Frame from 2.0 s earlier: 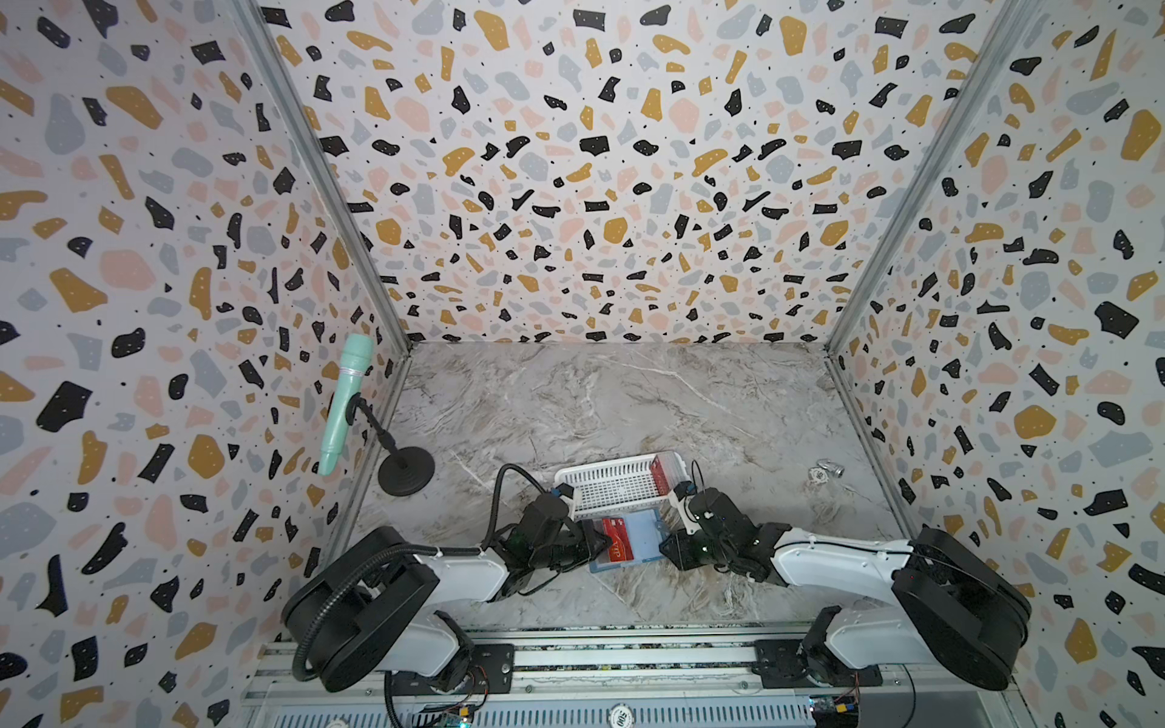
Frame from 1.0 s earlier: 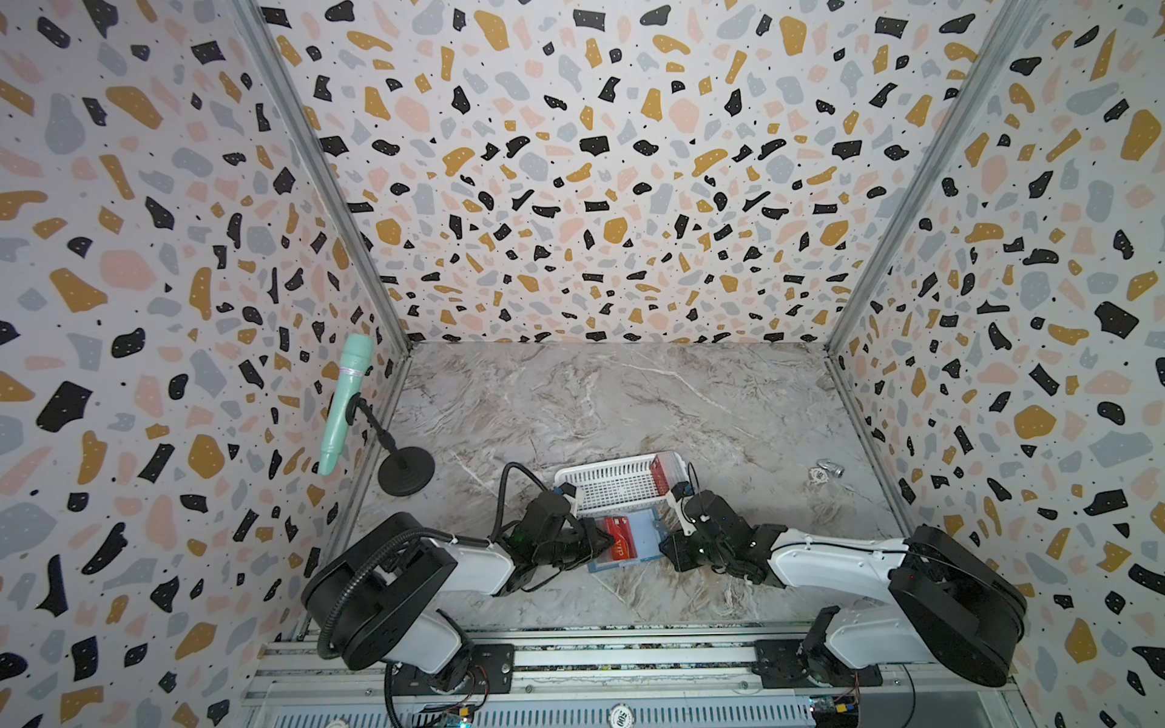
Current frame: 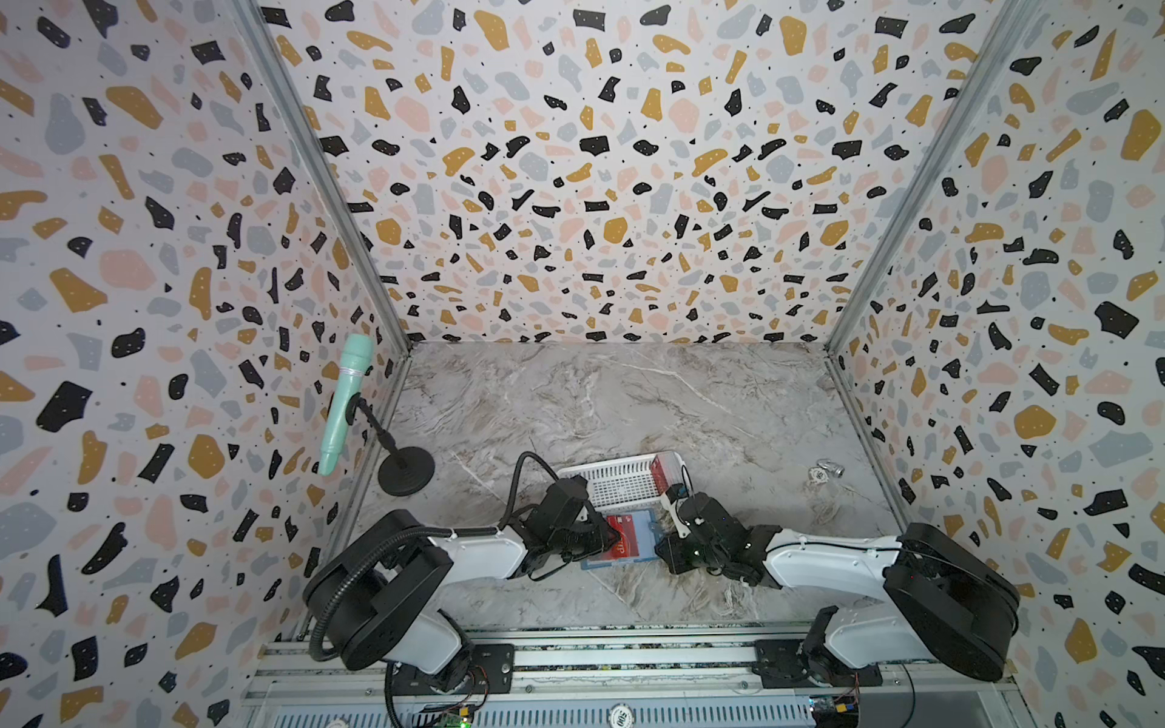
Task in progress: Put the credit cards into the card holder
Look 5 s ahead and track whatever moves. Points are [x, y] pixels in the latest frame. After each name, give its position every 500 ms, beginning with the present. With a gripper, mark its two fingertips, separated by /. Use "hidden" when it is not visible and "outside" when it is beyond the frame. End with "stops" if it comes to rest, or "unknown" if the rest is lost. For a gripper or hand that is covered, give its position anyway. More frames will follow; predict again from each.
robot's left gripper: [613, 540]/[619, 537] [618, 539]/[626, 536] [619, 537]/[631, 534] [604, 533]/[620, 532] [582, 533]/[602, 530] [562, 542]/[584, 537] [565, 544]/[587, 539] [571, 542]/[590, 538] [601, 531]/[617, 529] [625, 516]/[636, 515] [629, 516]/[636, 515]

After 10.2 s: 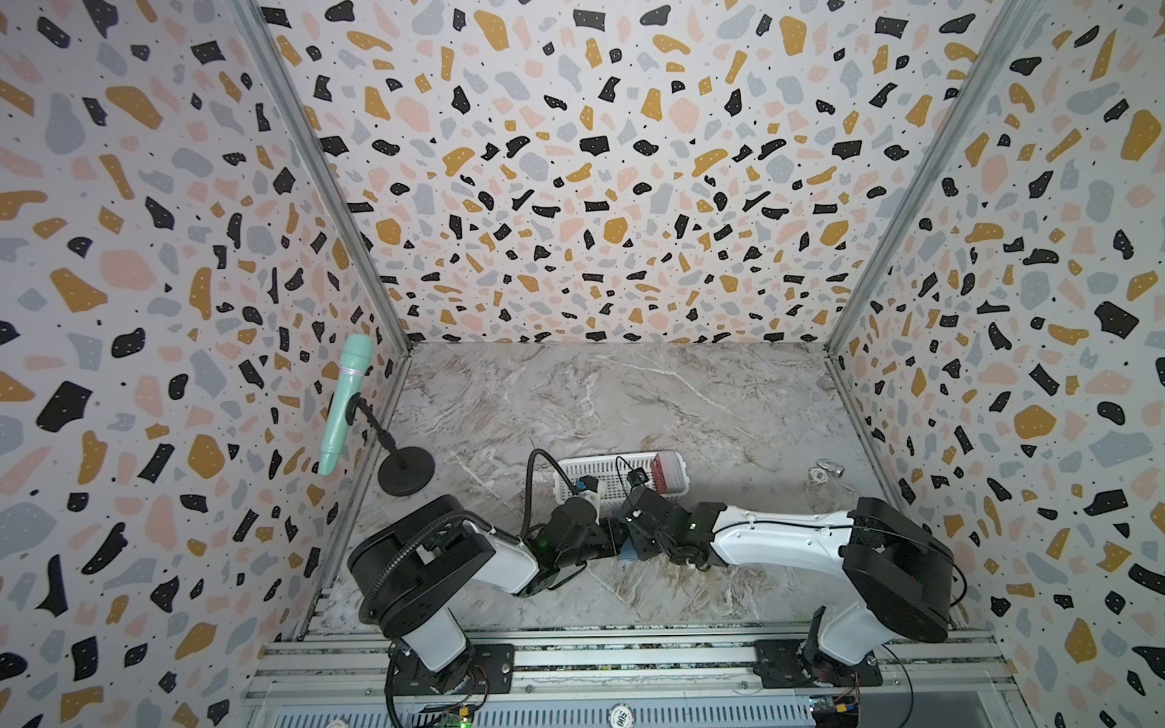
robot's left gripper: [630, 531]/[630, 531] [630, 531]/[630, 531] [630, 531]/[630, 531] [629, 531]/[629, 531] [628, 533]/[628, 533] [628, 532]/[628, 532] [628, 532]/[628, 532] [630, 530]/[630, 530] [618, 497]/[653, 494] [502, 449]/[548, 439] [445, 447]/[493, 436]
robot's right gripper: [639, 524]/[643, 522] [635, 521]/[635, 521] [633, 524]/[633, 524] [631, 526]/[632, 526] [632, 528]/[632, 528] [633, 530]/[633, 530] [633, 534]/[636, 533] [645, 519]/[671, 513] [681, 483]/[721, 480] [738, 448]/[784, 453] [774, 459]/[822, 467]

